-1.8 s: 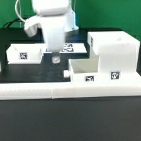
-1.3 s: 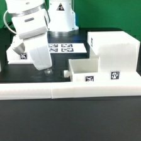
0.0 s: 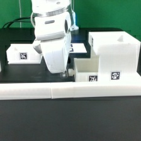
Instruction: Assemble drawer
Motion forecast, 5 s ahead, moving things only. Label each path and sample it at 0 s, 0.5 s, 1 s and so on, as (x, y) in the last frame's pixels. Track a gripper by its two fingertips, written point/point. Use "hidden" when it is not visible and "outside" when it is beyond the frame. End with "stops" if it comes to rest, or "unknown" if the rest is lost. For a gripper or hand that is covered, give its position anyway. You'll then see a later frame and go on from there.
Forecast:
white drawer with knob: (89, 70) (89, 70) (89, 71) (90, 71) (104, 71) stops
gripper: (64, 76)/(66, 64) (64, 76)/(65, 64) (64, 76)/(63, 65) (64, 77)/(63, 65) (81, 80)/(79, 68) (80, 80)/(79, 68) (65, 73)/(66, 63) (58, 64)/(61, 57) (55, 59)/(58, 52) (53, 60)/(60, 53) (39, 51)/(56, 48)

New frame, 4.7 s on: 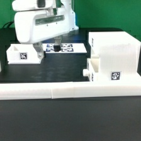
white drawer with knob: (25, 54) (25, 54) (25, 54) (25, 54) (25, 54) (25, 54) (25, 54) (26, 54) (29, 54) (43, 49) (50, 48)
gripper: (42, 56)/(55, 51) (38, 51)/(57, 48) (37, 44)/(59, 42) (37, 44)/(58, 42) (27, 47)/(47, 46) (31, 54)/(50, 53) (32, 55)/(50, 54) (40, 55)/(42, 55) (40, 55)/(42, 55) (57, 49)/(58, 49) (65, 47)/(66, 47)

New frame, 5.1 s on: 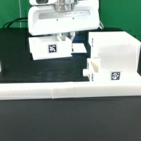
white drawer with knob: (51, 48) (51, 52) (57, 54) (63, 53) (67, 54) (68, 56) (71, 59) (73, 58) (72, 58) (72, 58) (74, 59)
gripper: (65, 48)/(66, 47) (61, 51)/(62, 50) (61, 52)/(61, 52) (61, 51)/(61, 51) (60, 52)/(60, 51) (60, 53)/(60, 53) (65, 57)/(66, 56) (66, 56)/(66, 55) (65, 55)/(65, 54) (65, 55)/(65, 55) (66, 56)/(66, 55)

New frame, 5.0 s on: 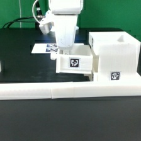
white drawer with knob: (74, 59) (74, 60) (74, 60) (74, 59) (74, 57) (74, 55) (74, 56) (75, 57) (75, 58) (77, 58) (79, 57)
gripper: (66, 56)/(66, 55) (66, 56)/(66, 56) (66, 57)/(66, 56) (65, 57)/(65, 57) (65, 57)/(65, 56) (65, 52)/(65, 51) (65, 52)/(65, 51) (65, 54)/(65, 53) (66, 54)/(66, 54) (68, 54)/(68, 53) (69, 54)/(69, 53)

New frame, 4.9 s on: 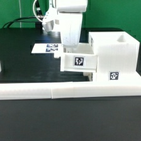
white drawer with knob: (78, 57) (81, 57) (82, 58) (83, 58) (85, 58) (87, 59) stops
gripper: (68, 54)/(68, 54) (70, 54)/(70, 53) (70, 54)/(70, 54) (71, 57)/(71, 56) (72, 57)/(71, 56) (73, 56)/(72, 56) (76, 56)/(75, 56) (77, 53)/(74, 46) (69, 42)/(67, 36) (60, 42)/(58, 36) (48, 56)/(46, 48)

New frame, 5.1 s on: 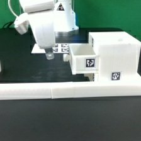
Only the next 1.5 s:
white drawer with knob: (88, 58) (95, 58) (103, 58) (110, 57)
gripper: (49, 57)/(48, 48) (62, 58)/(62, 49) (73, 60)/(71, 50) (82, 64)/(81, 53)

